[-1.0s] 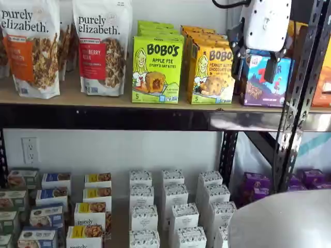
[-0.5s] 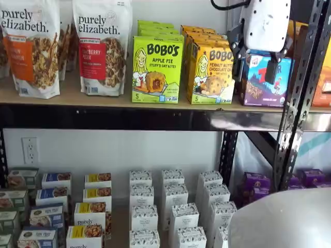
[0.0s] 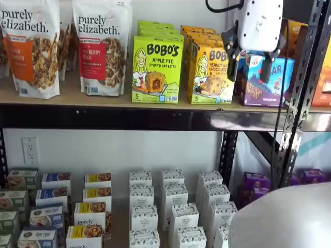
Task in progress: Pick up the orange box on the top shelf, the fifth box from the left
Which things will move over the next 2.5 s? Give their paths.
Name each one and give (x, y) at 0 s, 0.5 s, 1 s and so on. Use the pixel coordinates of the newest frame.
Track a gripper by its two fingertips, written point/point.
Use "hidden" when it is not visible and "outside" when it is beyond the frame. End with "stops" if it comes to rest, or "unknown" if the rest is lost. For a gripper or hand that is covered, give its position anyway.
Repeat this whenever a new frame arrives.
white gripper with black fingers: (232, 81)/(264, 82) (227, 77)/(259, 74) (220, 68)/(250, 69) (219, 60)/(247, 62) (216, 59)/(245, 61) (214, 59)/(242, 59)

